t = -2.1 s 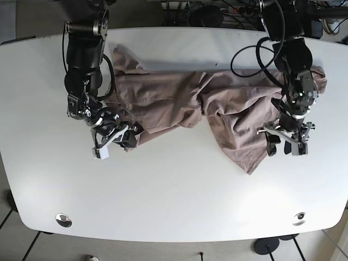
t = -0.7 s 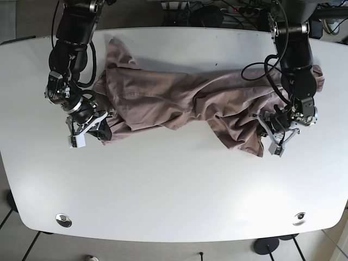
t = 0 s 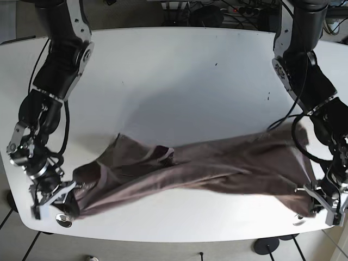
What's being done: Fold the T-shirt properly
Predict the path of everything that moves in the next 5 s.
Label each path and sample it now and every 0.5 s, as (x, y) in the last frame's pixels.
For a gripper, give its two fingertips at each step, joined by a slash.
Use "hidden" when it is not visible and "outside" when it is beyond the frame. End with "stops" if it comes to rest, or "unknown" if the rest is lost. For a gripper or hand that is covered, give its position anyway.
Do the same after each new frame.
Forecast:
dusty pink T-shirt: (196, 169) (190, 228) (190, 141) (190, 126) (189, 116) (189, 115) (189, 115) (189, 113) (189, 108) (188, 102) (188, 96)
robot's left gripper: (312, 212)/(311, 212) (339, 236)/(338, 236) (316, 118)/(315, 118) (319, 101)/(318, 101) (317, 98)/(316, 98) (316, 98)/(316, 98) (316, 99)/(316, 99) (316, 99)/(316, 99) (319, 98)/(319, 98) (324, 112)/(323, 112) (339, 85)/(323, 84)
robot's right gripper: (77, 211)/(75, 211) (48, 252)/(47, 251) (76, 115)/(75, 115) (82, 84)/(81, 84) (88, 73)/(74, 74) (105, 78)/(90, 81) (105, 81)/(104, 81) (92, 69)/(91, 69) (91, 43)/(90, 43) (89, 38)/(88, 38) (89, 41)/(88, 41)

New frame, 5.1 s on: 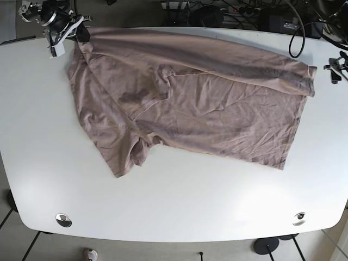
dusty pink T-shirt: (188, 95) (185, 94) (186, 96) (186, 98) (184, 94) (184, 94) (184, 94) (184, 94) (184, 94) (185, 88) (186, 78)
robot's left gripper: outside/(334, 85) (315, 95)/(298, 91) (300, 81)/(297, 81) (308, 50)/(305, 50) (320, 86)/(310, 85) (310, 134)/(296, 134) (311, 136)/(297, 138) (311, 135)/(294, 143) (287, 142)/(286, 142) (299, 150)/(298, 150) (301, 111)/(300, 111)
robot's right gripper: (86, 42)/(85, 42) (85, 50)/(64, 53) (103, 55)/(98, 56) (100, 71)/(94, 73) (88, 99)/(80, 102) (101, 159)/(82, 159) (123, 149)/(105, 150) (120, 144)/(119, 144) (121, 144)/(120, 144) (102, 154)/(101, 155) (83, 107)/(81, 108)

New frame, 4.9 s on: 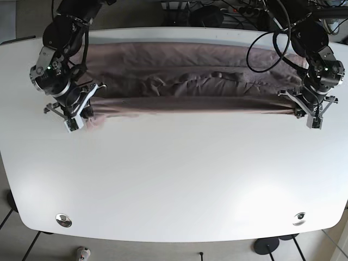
dusty pink T-shirt: (188, 80) (187, 73) (188, 72) (188, 71) (188, 71) (188, 72) (190, 82) (187, 103) (186, 103) (186, 103) (164, 104)
robot's left gripper: (301, 119)/(300, 119) (300, 87)/(299, 87) (311, 90)/(295, 87) (299, 79)/(288, 78) (300, 79)/(289, 78) (306, 89)/(294, 87) (293, 81)/(282, 80) (299, 105)/(288, 104) (318, 99)/(301, 103) (295, 100)/(289, 101) (240, 119)/(237, 118)
robot's right gripper: (89, 119)/(88, 120) (79, 75)/(78, 75) (103, 86)/(78, 93) (109, 90)/(108, 90) (89, 73)/(85, 73) (107, 76)/(94, 81) (104, 90)/(103, 90) (98, 109)/(96, 109) stops

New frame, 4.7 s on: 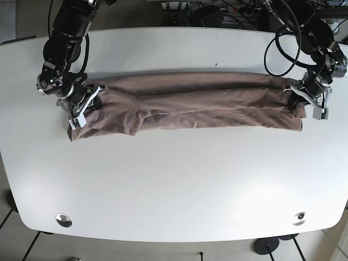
dusty pink T-shirt: (186, 103) (150, 104) (151, 104) (153, 104) (154, 104) (154, 103) (160, 109) (181, 107) (196, 105) (199, 103) (201, 102)
robot's left gripper: (295, 109)/(293, 109) (206, 119)/(203, 118) (188, 123)/(171, 117) (212, 140)/(200, 134) (226, 111)/(224, 110) (225, 106)/(223, 106) (220, 107)/(218, 106) (220, 107)/(218, 107) (227, 110)/(226, 109) (312, 99)/(310, 99) (229, 96)/(227, 95)
robot's right gripper: (97, 107)/(96, 108) (98, 108)/(96, 108) (98, 107)/(96, 108) (66, 122)/(61, 122) (76, 112)/(61, 105) (96, 107)/(95, 107) (119, 123)/(118, 124) (192, 112)/(191, 114) (213, 98)/(192, 120) (247, 83)/(229, 105) (189, 135)/(167, 147)

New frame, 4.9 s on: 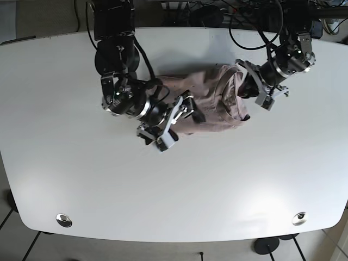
dusty pink T-shirt: (201, 101) (199, 108) (197, 114) (198, 115) (197, 117) (264, 99) (347, 77) stops
robot's left gripper: (244, 99)/(242, 98) (219, 76)/(217, 75) (231, 138)/(230, 137) (250, 162)/(237, 159) (211, 131)/(190, 125) (296, 111)/(279, 108) outside (325, 136)/(307, 132) (253, 127)/(232, 123) (243, 68)/(220, 67) outside
robot's right gripper: (203, 122)/(179, 137) (177, 143)/(174, 145) (168, 107)/(165, 109) (163, 107)/(160, 110) (158, 110)/(155, 112) (159, 110)/(156, 112) (158, 112)/(155, 114) (145, 131)/(141, 133) (108, 133)/(103, 134) (104, 71)/(100, 72) (95, 20)/(91, 20)

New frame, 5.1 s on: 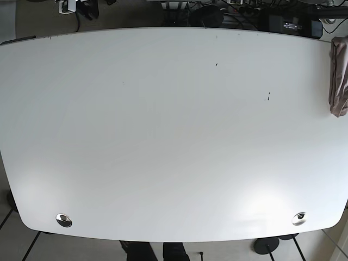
dusty pink T-shirt: (347, 77) (347, 77) (347, 77) (343, 111) hidden hidden hidden hidden hidden hidden hidden
black T-shirt: hidden (159, 220) (172, 168) (179, 137) (168, 132) (159, 108) (158, 94) (158, 93) (158, 108) (159, 149) (160, 190)
robot's left gripper: (238, 4)/(217, 2) (250, 49)/(227, 49) (253, 78)/(224, 77) (283, 78)/(256, 80) (282, 75)/(255, 77) (279, 87)/(252, 89) (275, 87)/(248, 88) (274, 85)/(248, 85) (274, 85)/(247, 86) (264, 99)/(236, 98) (254, 126)/(224, 124)
robot's right gripper: (95, 20)/(91, 21) (95, 56)/(91, 57) (121, 91)/(108, 95) (173, 137)/(150, 155) (151, 149)/(148, 151) (126, 93)/(122, 94) (149, 143)/(124, 155) (173, 133)/(159, 141) (170, 175)/(169, 177) outside outside

